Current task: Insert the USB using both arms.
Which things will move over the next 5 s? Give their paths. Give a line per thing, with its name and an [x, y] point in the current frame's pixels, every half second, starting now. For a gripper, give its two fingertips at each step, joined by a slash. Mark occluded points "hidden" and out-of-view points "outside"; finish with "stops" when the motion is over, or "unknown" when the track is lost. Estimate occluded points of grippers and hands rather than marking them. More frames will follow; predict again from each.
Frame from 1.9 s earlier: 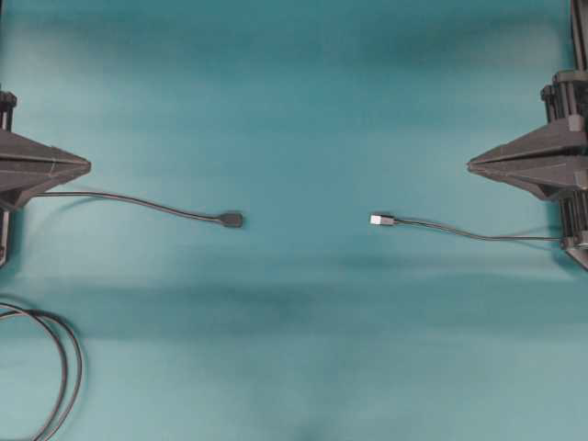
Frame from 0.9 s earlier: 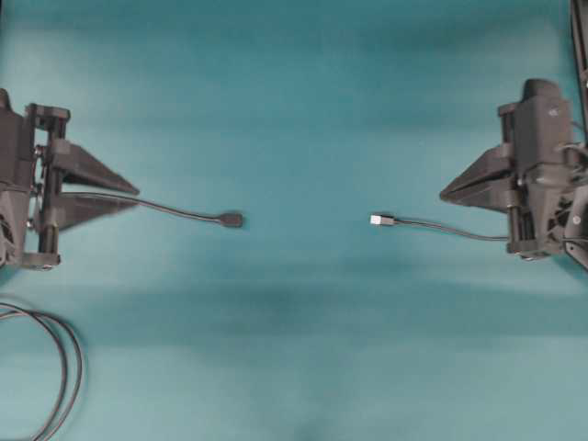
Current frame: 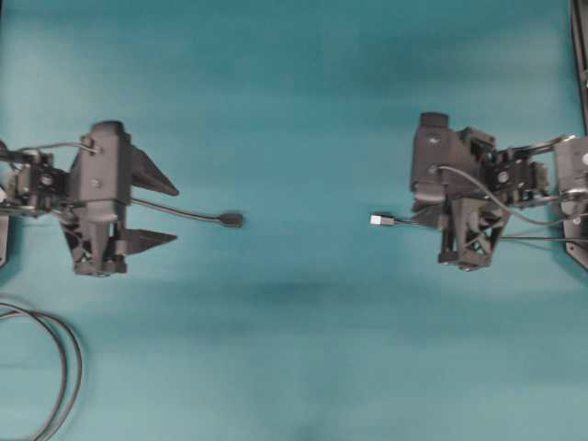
robot's left gripper: [177, 186]/[175, 245] [198, 191]/[197, 248] [200, 191]/[198, 248] [198, 192]/[196, 248] [199, 194]/[197, 250] [208, 197]/[205, 252] [223, 194]/[220, 247] [234, 197]/[232, 246] [235, 197]/[233, 241] [237, 210]/[235, 229] [233, 221]/[232, 226]
robot's right gripper: [409, 225]/[411, 202] [392, 238]/[397, 200] [387, 236]/[392, 201] [382, 231]/[386, 200] [386, 241]/[389, 211] [384, 243]/[386, 220] stops

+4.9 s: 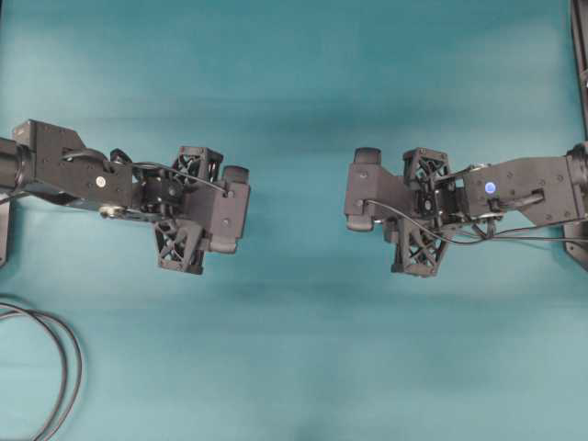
black USB socket: hidden hidden hidden [194, 218] [204, 206] [216, 197] [225, 188] [242, 178] [262, 174] [274, 175] [281, 177]
silver-tipped USB plug: [382, 220] hidden hidden [392, 163] [398, 155] [399, 141] [398, 135] [382, 139] [357, 145] [336, 151] [320, 158]
robot's left gripper: [234, 220]/[233, 226] [225, 217]/[224, 223] [221, 192]/[221, 198] [198, 204]/[197, 209] [223, 198]/[223, 200] [225, 190]/[225, 190] [237, 179]/[237, 178] [252, 169]/[253, 168] [275, 171]/[275, 169] [284, 176]/[284, 175] [291, 171]/[292, 171]
robot's right gripper: [385, 242]/[386, 221] [390, 240]/[390, 225] [388, 212]/[388, 196] [390, 187]/[390, 169] [402, 169]/[399, 151] [407, 148]/[403, 133] [408, 153]/[404, 139] [388, 154]/[384, 141] [363, 159]/[359, 146] [340, 167]/[335, 154] [327, 172]/[322, 159]

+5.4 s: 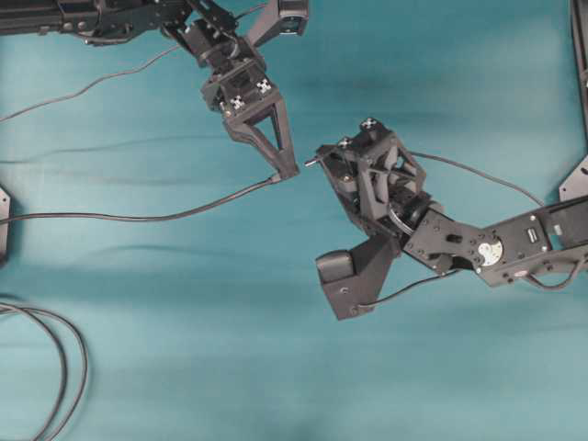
black USB socket: [285, 175] [287, 174] [289, 174] [291, 173] [294, 172] [296, 172] [298, 171] [295, 180] [306, 201] [307, 222] [303, 224]
silver-tipped USB plug: [316, 160] [314, 162] [313, 163] [313, 164] [314, 164] [314, 164] [316, 164] [314, 172] [327, 194] [326, 219] [320, 223]
robot's left gripper: [294, 168]/[295, 168] [298, 167]/[298, 166] [300, 167]/[300, 166] [305, 164]/[306, 164] [310, 160]/[311, 160] [309, 161]/[310, 160] [309, 162]/[309, 162] [303, 168]/[304, 169] [318, 195]/[319, 199] [323, 221]/[323, 226] [315, 211]/[315, 216]
robot's right gripper: [323, 173]/[318, 161] [322, 176]/[316, 164] [319, 179]/[313, 166] [318, 179]/[312, 166] [314, 182]/[308, 170] [316, 179]/[311, 167] [327, 185]/[316, 142] [339, 190]/[348, 135] [393, 151]/[426, 95] [412, 149]/[446, 99] [413, 151]/[447, 101]

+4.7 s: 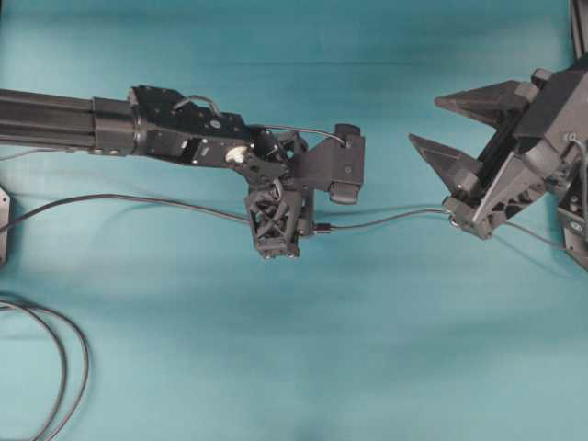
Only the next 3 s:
robot's left gripper: [315, 219]/[315, 224] [315, 212]/[315, 217] [318, 195]/[315, 245] [288, 178]/[290, 231] [238, 144]/[243, 204] [166, 155]/[167, 216] [143, 167]/[142, 227]
robot's right gripper: [413, 151]/[447, 101] [413, 152]/[447, 102] [410, 158]/[442, 107] [405, 174]/[433, 123] [407, 163]/[426, 111] [428, 187]/[435, 135] [436, 200]/[438, 146]

